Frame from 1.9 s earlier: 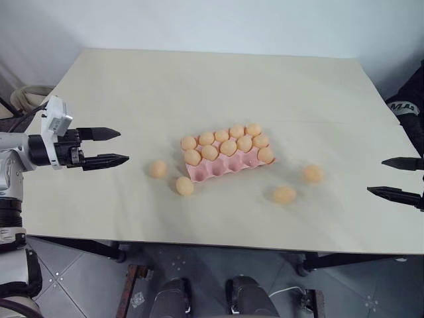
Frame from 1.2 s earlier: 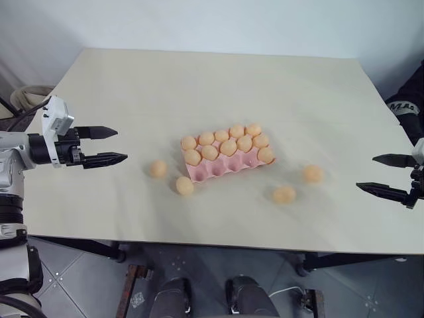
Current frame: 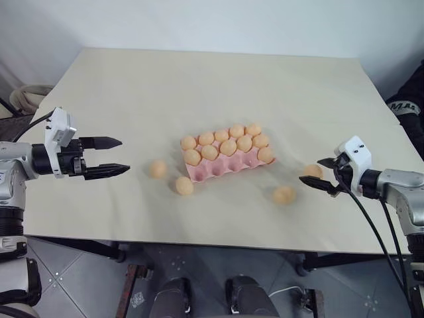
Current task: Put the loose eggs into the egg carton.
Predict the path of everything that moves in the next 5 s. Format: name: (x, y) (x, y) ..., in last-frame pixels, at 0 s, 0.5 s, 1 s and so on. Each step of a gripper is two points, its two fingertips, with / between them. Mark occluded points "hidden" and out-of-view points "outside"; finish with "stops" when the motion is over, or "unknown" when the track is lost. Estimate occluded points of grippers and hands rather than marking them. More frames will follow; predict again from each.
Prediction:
light brown egg: (284, 195) (284, 195) (284, 195) (284, 195) (284, 194) (282, 190) (281, 184) (261, 160) (241, 161) (244, 158) (246, 156)
left gripper: (123, 143)/(131, 167) (124, 143)/(131, 168) (127, 146)/(132, 172) (129, 147)/(133, 173) (129, 149)/(134, 174) (129, 150)/(134, 175) (127, 150)/(133, 175) (127, 150)/(133, 175) (125, 153)/(132, 178) stops
right gripper: (317, 162)/(299, 178) (311, 160)/(293, 177) (295, 178)/(278, 196) (293, 186)/(275, 205) (293, 190)/(273, 208) (288, 182)/(269, 198) (284, 176)/(267, 188) (263, 151)/(247, 166) (244, 151)/(229, 165) (247, 143)/(231, 159) (250, 135)/(233, 154)

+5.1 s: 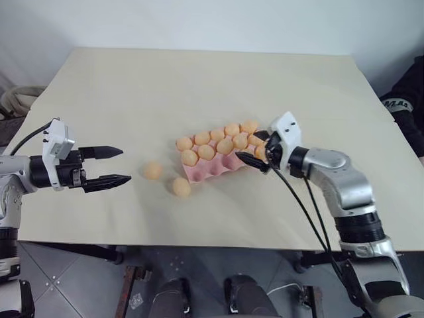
light brown egg: hidden (309, 173) (309, 173) (309, 173) (309, 172) (311, 171) (307, 148) (230, 148) (230, 157) (231, 159) (233, 159)
left gripper: (123, 152)/(132, 177) (129, 148)/(136, 174) (139, 141)/(143, 168) (142, 146)/(142, 178) (142, 142)/(142, 176) (143, 142)/(144, 175) (144, 142)/(145, 176) (146, 144)/(146, 177) (142, 148)/(143, 180) (142, 146)/(146, 178) (150, 152)/(162, 179)
right gripper: (253, 134)/(235, 153) (324, 140)/(301, 159) (331, 162)/(306, 174) (321, 162)/(297, 172) (318, 164)/(297, 172) (314, 162)/(300, 168) (311, 140)/(295, 147) (229, 142)/(218, 152) (229, 146)/(215, 160) (235, 143)/(218, 165) (257, 143)/(244, 167)

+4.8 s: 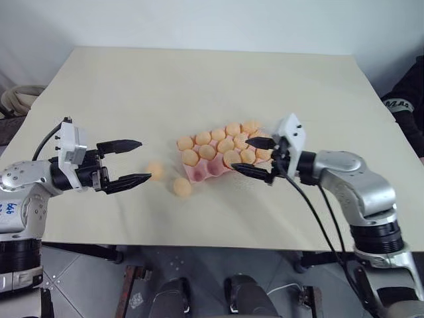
light brown egg: (248, 156) (251, 157) (256, 159) (260, 160) stops
light brown egg: (232, 159) (236, 160) (240, 161) (244, 162) stops
light brown egg: (154, 170) (158, 170) (162, 170) (166, 168) (161, 167) (154, 164) (161, 167) (166, 169) (164, 170) (162, 170) (166, 169)
light brown egg: (183, 187) (186, 187) (189, 187) (193, 187) (184, 174) (177, 154) (180, 151) stops
pink egg carton: (225, 153) (229, 154) (233, 154) (238, 154) stops
left gripper: (142, 144)/(152, 175) (161, 163)/(178, 186) (180, 182)/(203, 197) (183, 183)/(201, 193) (188, 183)/(197, 188) (183, 179)/(195, 187) (172, 156)/(190, 168) (163, 140)/(184, 154) (158, 143)/(179, 157) (157, 158)/(178, 169) (157, 163)/(179, 173)
right gripper: (245, 141)/(231, 165) (275, 146)/(265, 171) (298, 150)/(292, 176) (297, 152)/(291, 178) (298, 152)/(291, 178) (299, 152)/(292, 178) (297, 150)/(290, 175) (299, 151)/(290, 176) (302, 153)/(293, 178) (302, 150)/(293, 175) (301, 149)/(292, 174)

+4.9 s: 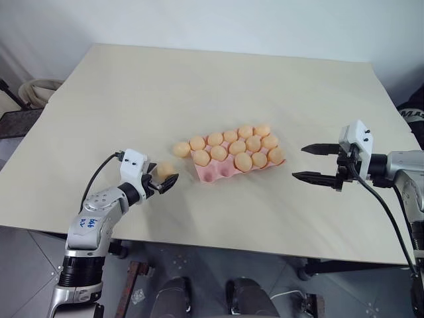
light brown egg: (166, 170) (170, 166) (174, 162) (175, 157) (169, 153) (169, 156) (170, 158) (167, 159) (162, 149) (187, 146) (211, 151)
left gripper: (157, 164)/(179, 174) (158, 162)/(180, 172) (160, 161)/(181, 171) (161, 157)/(182, 168) (161, 145)/(181, 158) (166, 143)/(185, 156) (173, 146)/(190, 158) (173, 149)/(188, 158) (169, 142)/(182, 149) (200, 140)/(210, 150) (228, 145)/(235, 158)
right gripper: (301, 149)/(291, 174) (301, 149)/(292, 174) (302, 148)/(292, 173) (302, 148)/(292, 173) (301, 150)/(292, 175) (303, 152)/(293, 177) (304, 151)/(293, 176) (305, 151)/(293, 174) (305, 149)/(294, 173) (308, 151)/(296, 175) (310, 153)/(298, 177)

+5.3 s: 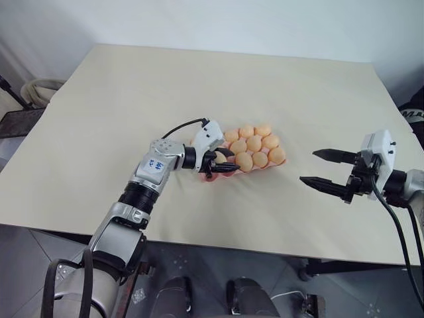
light brown egg: (218, 158) (226, 162) stops
light brown egg: hidden hidden hidden (176, 152) (178, 152) (180, 153) (176, 146) (187, 147) (201, 160) (203, 160) (205, 161)
left gripper: (235, 154)/(240, 167) (242, 149)/(250, 171) (226, 129)/(238, 152) (173, 123)/(194, 140) (175, 142)/(195, 156) (175, 145)/(194, 158) (171, 138)/(190, 151) (182, 141)/(200, 155) (197, 153)/(212, 170) (173, 146)/(187, 165) (141, 141)/(156, 158)
right gripper: (312, 153)/(299, 178) (315, 154)/(301, 178) (319, 151)/(303, 174) (310, 144)/(297, 168) (306, 143)/(295, 167) (309, 144)/(297, 169) (312, 144)/(300, 168) (317, 147)/(304, 172) (323, 151)/(309, 176) (326, 148)/(313, 172) (330, 142)/(318, 166)

